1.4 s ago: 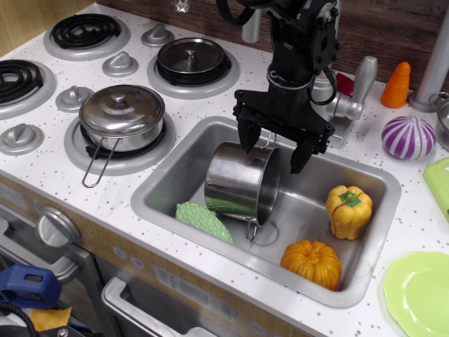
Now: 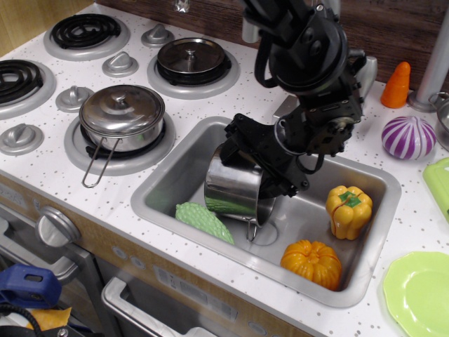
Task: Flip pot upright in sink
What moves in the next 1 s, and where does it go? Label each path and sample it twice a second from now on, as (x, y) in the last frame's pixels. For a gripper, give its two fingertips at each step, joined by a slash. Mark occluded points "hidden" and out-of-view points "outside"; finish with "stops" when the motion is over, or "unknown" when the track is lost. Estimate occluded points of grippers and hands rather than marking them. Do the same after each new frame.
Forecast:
steel pot: (243, 183) (235, 180) (265, 197)
black robot gripper: (223, 163)/(260, 198) (203, 156)/(232, 180) (219, 178)/(231, 187)

